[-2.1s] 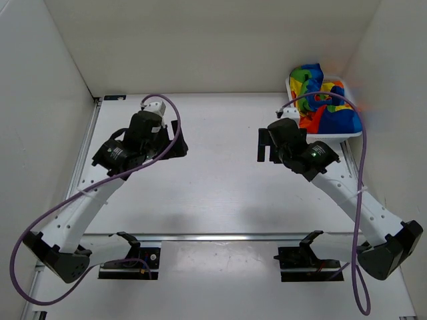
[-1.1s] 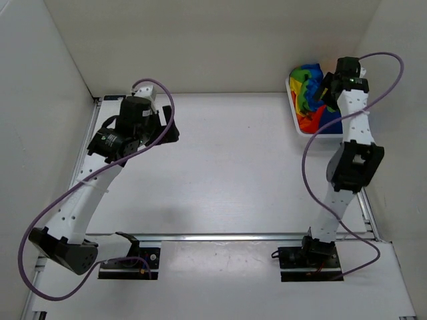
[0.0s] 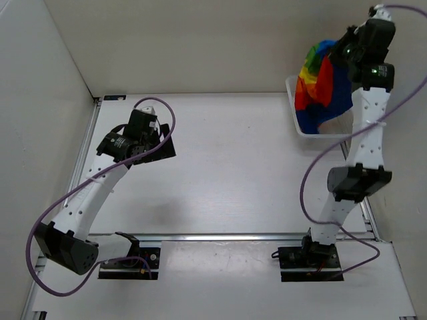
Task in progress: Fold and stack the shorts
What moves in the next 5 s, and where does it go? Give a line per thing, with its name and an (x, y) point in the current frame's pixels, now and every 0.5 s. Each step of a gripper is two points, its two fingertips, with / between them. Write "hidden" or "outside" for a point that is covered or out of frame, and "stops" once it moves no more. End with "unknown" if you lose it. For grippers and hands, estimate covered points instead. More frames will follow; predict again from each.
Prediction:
rainbow striped shorts: (323, 87) (273, 97) (202, 167) (202, 167) (202, 165) (198, 154) (188, 146) (193, 161) (193, 161) (193, 161) (194, 166)
robot's left gripper: (150, 158)/(172, 152) (123, 150)/(146, 140) (153, 162)/(162, 160) (169, 216)/(187, 208) (179, 207)/(191, 201) (166, 162)/(166, 162) (141, 120)/(160, 112) (142, 159)/(160, 153) (189, 217)/(206, 217) (208, 230)/(227, 236) (200, 218)/(200, 218)
robot's right gripper: (328, 49)/(328, 49) (270, 51)/(271, 51) (247, 133)/(262, 135) (242, 186)/(264, 188) (231, 159)/(249, 156) (248, 147)/(248, 147) (224, 177)/(228, 176) (223, 176)/(236, 174) (253, 144)/(265, 149) (245, 139)/(256, 143) (258, 150)/(258, 150)

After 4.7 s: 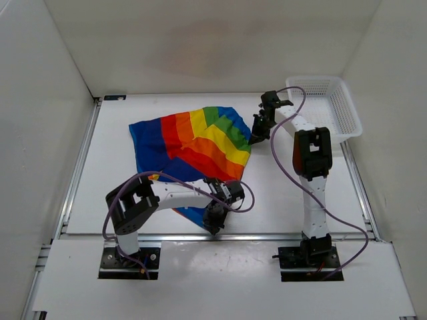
rainbow striped shorts: (193, 161) (194, 168) (191, 176) (190, 177) (196, 173) (213, 161) (219, 159) (220, 159) (220, 159) (220, 159) (218, 145)
robot's left gripper: (213, 233)/(215, 233) (190, 192)/(190, 192) (166, 187)/(188, 186) (160, 216)/(179, 207) (172, 195)/(189, 189) (186, 165)/(203, 162) (152, 164)/(172, 155) (153, 217)/(170, 203) (164, 204)/(165, 203) (166, 192)/(166, 192) (163, 182)/(163, 182)
robot's right gripper: (250, 143)/(250, 144) (267, 155)/(267, 155) (246, 201)/(265, 206) (246, 184)/(267, 192) (252, 195)/(263, 202) (265, 196)/(265, 196) (275, 199)/(275, 199) (275, 198)/(275, 198) (276, 198)/(276, 198) (270, 200)/(282, 209) (274, 182)/(274, 182)

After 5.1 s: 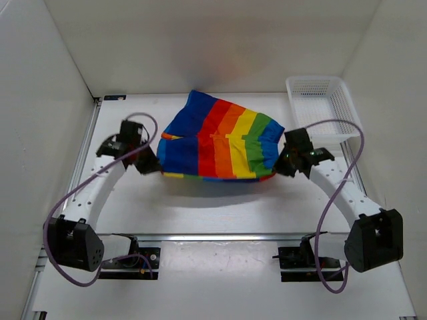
rainbow striped shorts: (218, 140) (217, 119) (189, 166) (198, 174) (205, 163) (205, 167) (209, 183) (211, 193) (211, 193) (211, 189) (213, 177)
robot's left gripper: (161, 168)/(161, 168) (123, 82)/(123, 82) (61, 123)/(61, 123) (126, 78)/(126, 78) (160, 83)/(160, 83) (152, 110)/(152, 110) (159, 186)/(159, 186) (153, 222)/(168, 209) (158, 194)/(166, 189) (160, 206)/(175, 197) (174, 179)/(187, 174)
robot's right gripper: (274, 169)/(274, 169) (295, 100)/(295, 100) (318, 131)/(318, 131) (290, 127)/(290, 127) (264, 127)/(264, 127) (266, 129)/(266, 129) (275, 178)/(275, 178) (275, 190)/(288, 196) (277, 169)/(294, 175) (275, 187)/(280, 190) (271, 190)/(271, 190)

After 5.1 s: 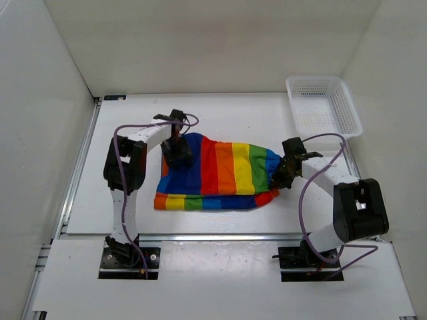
rainbow striped shorts: (213, 175) (210, 164) (209, 163) (209, 163) (209, 163) (209, 163) (208, 162) (209, 174) (209, 174) (209, 174) (217, 173)
robot's left gripper: (176, 170)/(189, 165) (141, 161)/(155, 152) (150, 188)/(161, 180) (155, 179)/(156, 178) (154, 169)/(154, 169) (153, 161)/(153, 161) (149, 152)/(149, 152) (149, 198)/(160, 190) (144, 174)/(160, 164) (151, 178)/(151, 178) (156, 178)/(156, 178)
robot's right gripper: (270, 186)/(270, 186) (268, 172)/(268, 172) (267, 174)/(267, 174) (267, 174)/(267, 175) (262, 172)/(277, 180) (268, 180)/(269, 180) (271, 156)/(271, 156) (262, 188)/(280, 194) (265, 167)/(285, 175) (262, 180)/(270, 183) (271, 179)/(271, 179)

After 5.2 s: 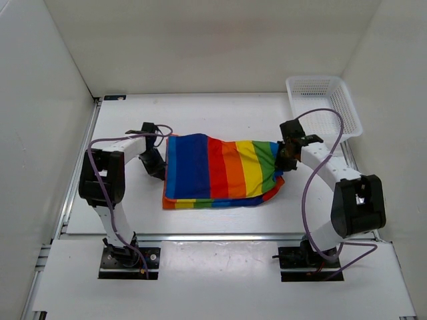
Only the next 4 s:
rainbow striped shorts: (220, 173) (222, 166) (211, 166) (208, 167) (206, 165) (204, 166) (201, 167) stops
robot's left gripper: (164, 179)/(164, 179) (180, 178)/(180, 178) (180, 178)/(180, 178) (177, 177)/(177, 177) (167, 154)/(167, 154) (191, 158)/(191, 158) (180, 154)/(180, 154) (149, 124)/(167, 117) unknown
robot's right gripper: (278, 170)/(278, 170) (261, 142)/(261, 142) (202, 157)/(202, 157) (190, 159)/(212, 155) (220, 166)/(220, 166) (210, 180)/(210, 180) (212, 182)/(212, 182) (246, 142)/(272, 145) unknown

